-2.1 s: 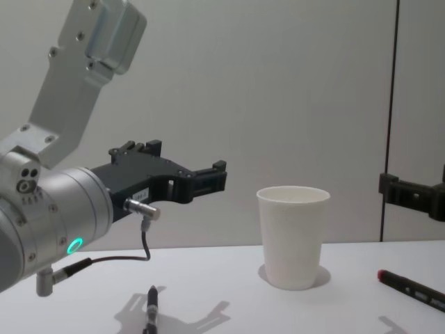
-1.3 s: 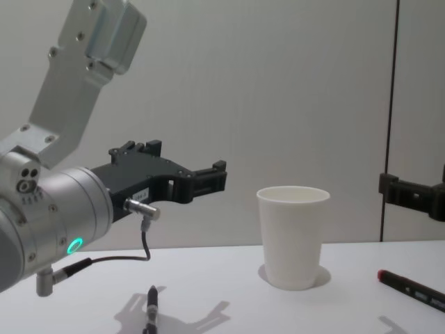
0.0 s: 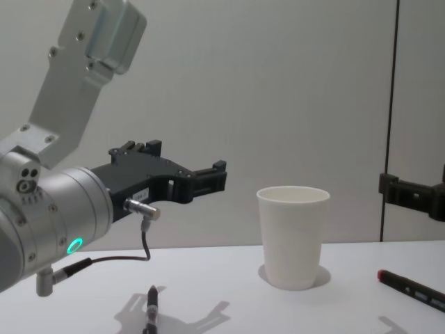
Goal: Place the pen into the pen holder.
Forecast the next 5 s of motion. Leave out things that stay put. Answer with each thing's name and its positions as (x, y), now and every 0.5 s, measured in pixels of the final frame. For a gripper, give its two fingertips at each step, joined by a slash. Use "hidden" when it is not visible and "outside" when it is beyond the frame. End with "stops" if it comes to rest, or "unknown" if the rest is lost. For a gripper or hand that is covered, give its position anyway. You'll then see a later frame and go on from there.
right gripper: (385, 182)/(444, 171) (385, 182)/(444, 171) (385, 182)/(444, 171) (391, 171)/(444, 162) (398, 161)/(444, 152) (405, 151)/(444, 143) (404, 175)/(444, 164) (402, 199)/(444, 186) (395, 226)/(434, 212) (387, 253)/(423, 238) (385, 275)/(419, 261)

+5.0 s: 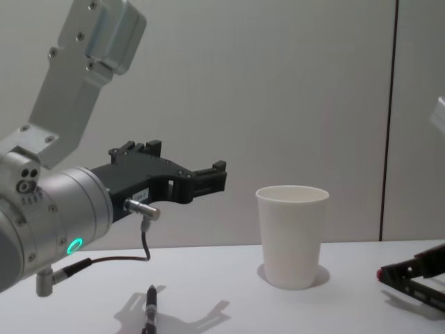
black marker with red ends: (425, 294) (425, 294) (425, 294) (425, 294) (424, 294) (424, 294) (423, 294) (422, 297) (421, 294) (421, 284) (420, 275)
right gripper: (385, 275)/(419, 261) (380, 278)/(413, 264) (374, 281)/(408, 268) (371, 282)/(405, 270) (374, 282)/(403, 272) (380, 283)/(400, 275) (386, 284)/(398, 278) (388, 283)/(398, 278) (390, 278)/(399, 274) (391, 269)/(400, 265) (391, 260)/(400, 255)

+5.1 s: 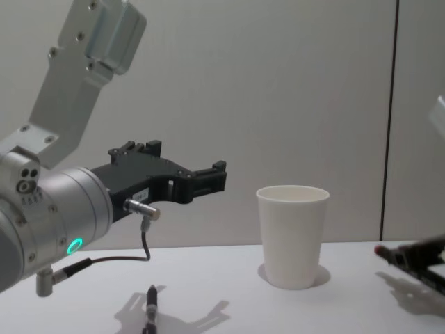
black marker with red ends: (420, 273) (409, 201) (398, 129) (357, 77) (309, 29) (286, 7) (293, 29) (288, 60) (286, 91) (283, 112) (280, 133)
right gripper: (391, 258)/(400, 253) (381, 182)/(391, 177) (371, 106)/(382, 101) (333, 61)/(344, 57) (287, 23)/(299, 21) (266, 0)/(278, 0) (272, 6)/(284, 4) (268, 31)/(280, 26) (266, 63)/(278, 57) (262, 85)/(274, 79) (259, 107)/(271, 101)

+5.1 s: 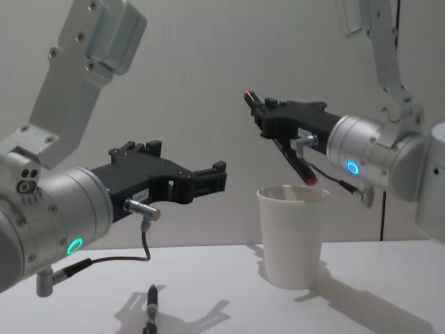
black marker with red ends: (280, 138) (282, 160) (285, 182) (284, 215) (284, 225) stops
left gripper: (155, 147)/(220, 168) (155, 147)/(220, 168) (155, 147)/(220, 168) (155, 147)/(220, 168) (155, 147)/(220, 168) (156, 157)/(221, 178) (156, 170)/(221, 192) (157, 183)/(221, 205) (136, 230)/(202, 249) (97, 261)/(170, 274) (113, 269)/(188, 285)
right gripper: (258, 111)/(270, 105) (258, 120)/(279, 114) (259, 130)/(287, 122) (252, 134)/(298, 122) (289, 118)/(341, 103) outside outside outside outside outside outside

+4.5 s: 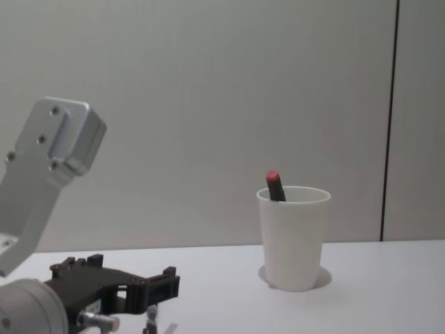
left gripper: (97, 261)/(170, 274) (113, 269)/(188, 285) (122, 268)/(198, 282) (131, 266)/(207, 279) (118, 272)/(195, 280) (127, 282)/(203, 290) (132, 298)/(206, 308) (126, 304)/(200, 311) (121, 309)/(196, 315) (126, 311)/(189, 316) (133, 312)/(181, 316)

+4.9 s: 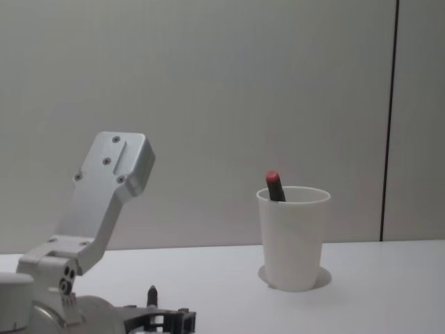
black ballpoint pen: (152, 315) (158, 316) (161, 316) (161, 315) (159, 315) (153, 314) (154, 314) (158, 315) stops
left gripper: (131, 312)/(184, 316) (143, 312)/(172, 315) (150, 312)/(165, 315) (148, 314)/(166, 316) (144, 315)/(170, 318) (131, 313)/(185, 316) (126, 312)/(190, 316) (140, 311)/(176, 314) (150, 311)/(165, 313) (148, 313)/(167, 315) (142, 315)/(172, 317)

